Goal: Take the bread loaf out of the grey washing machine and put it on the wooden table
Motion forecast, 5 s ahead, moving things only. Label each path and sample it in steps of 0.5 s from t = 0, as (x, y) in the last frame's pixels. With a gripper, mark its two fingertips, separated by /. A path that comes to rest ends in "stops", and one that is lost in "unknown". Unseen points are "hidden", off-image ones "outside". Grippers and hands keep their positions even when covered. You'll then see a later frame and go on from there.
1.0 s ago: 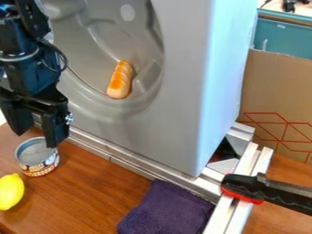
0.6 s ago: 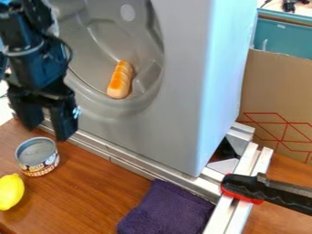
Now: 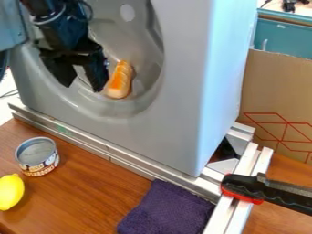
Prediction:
toy bread loaf: (120, 80) (120, 80) (120, 80) (120, 80) (114, 80) (110, 82) (82, 67) (59, 118) (53, 162) (60, 177) (67, 191)
black robot gripper: (68, 87)/(97, 91) (86, 80)/(115, 79) (93, 81)/(122, 78) (100, 82)/(128, 77) (97, 92)/(125, 87) (97, 91)/(120, 90) (66, 76)/(91, 81) (43, 126)/(68, 133) (34, 168)/(56, 178) (43, 183)/(62, 193) (52, 197)/(69, 208)

